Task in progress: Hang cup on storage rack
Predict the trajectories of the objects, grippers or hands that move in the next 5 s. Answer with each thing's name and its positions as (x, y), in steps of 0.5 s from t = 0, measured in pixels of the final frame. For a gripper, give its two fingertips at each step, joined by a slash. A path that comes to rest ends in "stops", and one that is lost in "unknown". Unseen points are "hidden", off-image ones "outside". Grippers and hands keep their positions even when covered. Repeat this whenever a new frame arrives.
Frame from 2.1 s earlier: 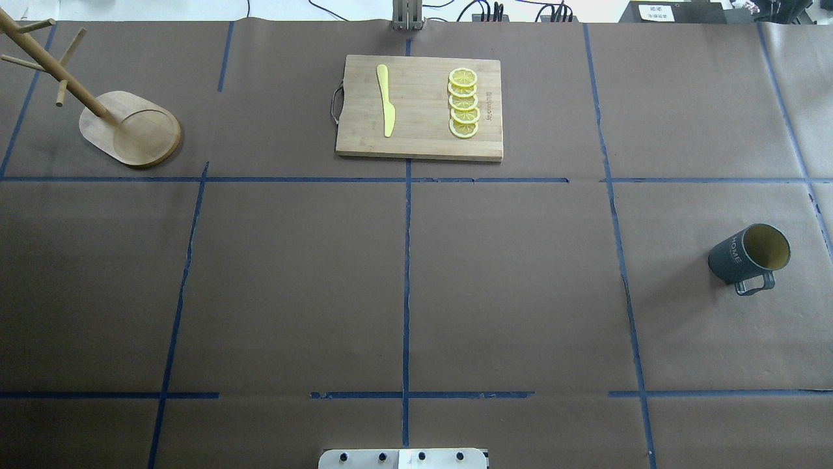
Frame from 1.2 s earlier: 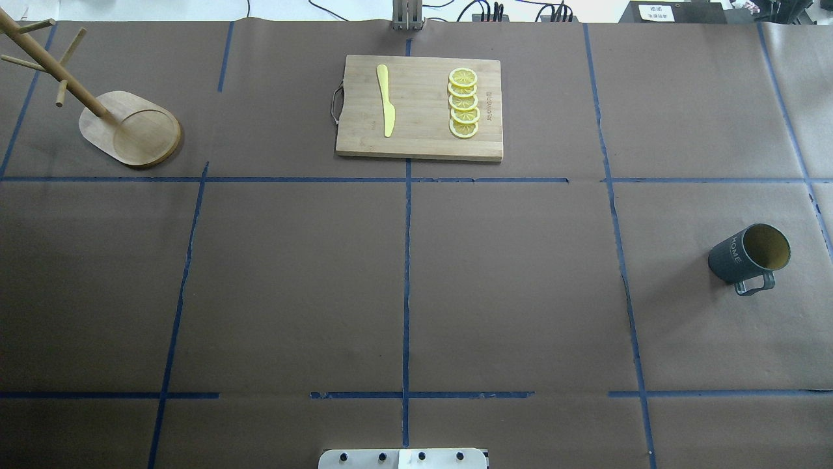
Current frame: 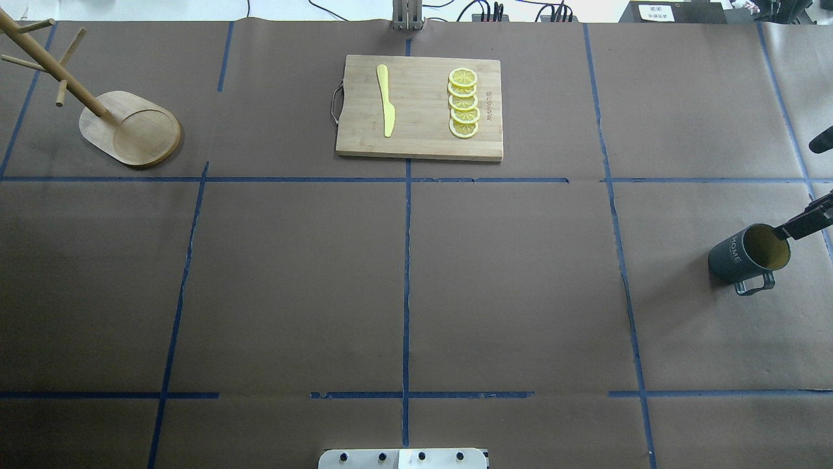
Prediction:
dark teal mug: (750, 258) (750, 258) (746, 257) (690, 238) (634, 219) (563, 209) (465, 220) (408, 241) (400, 258) stops
robot's right gripper: (768, 242)/(801, 219) (751, 261)/(781, 238) (740, 251)/(758, 237) (748, 244)/(750, 242) (718, 221)/(720, 220) (585, 210)/(587, 210) (476, 224)/(479, 225) (424, 251)/(427, 251) (420, 262)/(424, 263) (400, 256)/(439, 261) (422, 209)/(478, 214)

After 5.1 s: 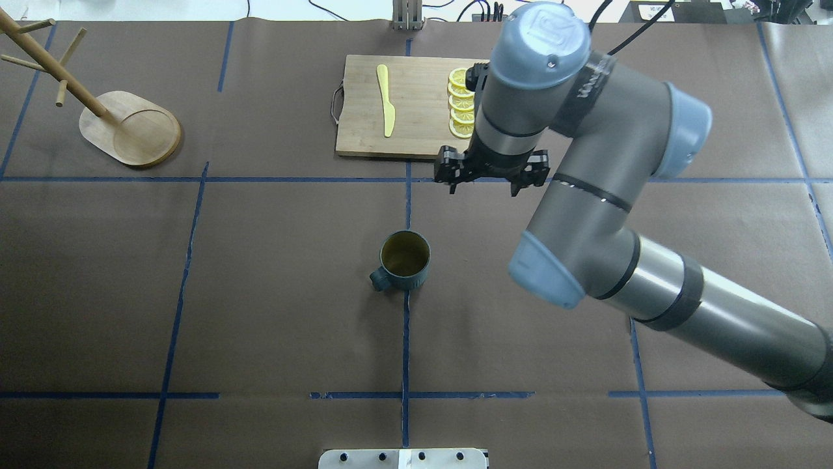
robot's left gripper: outside outside outside outside outside (73, 151)/(97, 183) (220, 189)/(240, 229) (325, 239)/(345, 283) (362, 266)/(383, 309) (374, 262)/(397, 304) (373, 266)/(392, 298)
robot's right gripper: (446, 192)/(502, 195) (586, 142)/(639, 133) (789, 149)/(832, 128) outside outside stops

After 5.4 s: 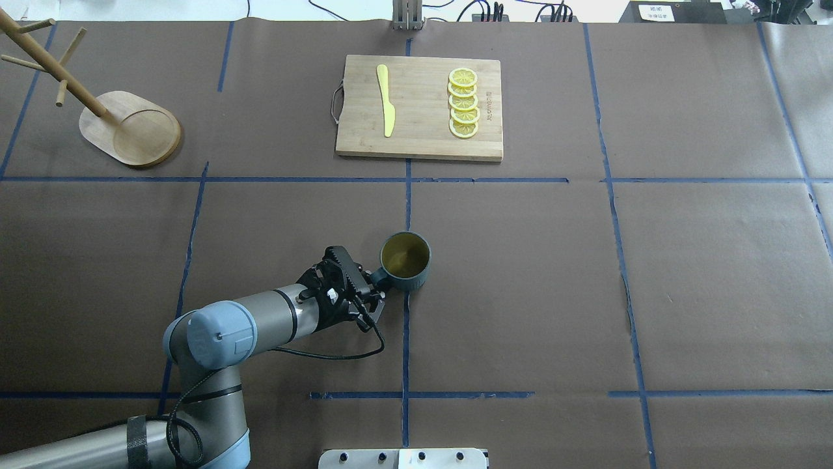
dark teal mug: (404, 261) (401, 244) (386, 184) (339, 119) (281, 62) (207, 16) (142, 2) (110, 17) (94, 24) (81, 28) (68, 31)
robot's left gripper: (380, 279)/(386, 288) (386, 272)/(393, 280) (383, 222)/(391, 224) (340, 144)/(346, 138) (283, 65)/(283, 51) (213, 14)/outside outside (105, 22)/(98, 7) (86, 26)/(78, 11) (73, 31)/(66, 16) (66, 41)/(59, 27)

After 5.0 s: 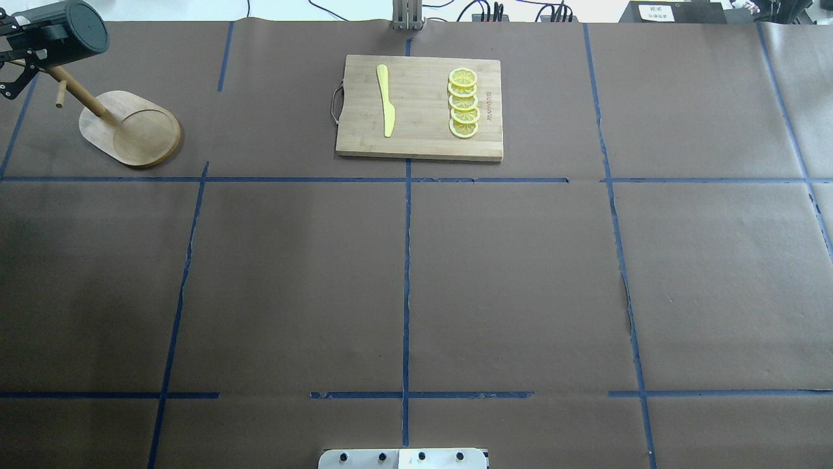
dark teal mug: (68, 31) (59, 34) stops
robot's left gripper: (66, 41)/(59, 27) (57, 44)/(49, 30) (51, 45)/(43, 31) (48, 49)/(41, 35) (53, 67)/(27, 19) (50, 76)/(19, 14) (17, 119)/(3, 67) outside outside outside outside

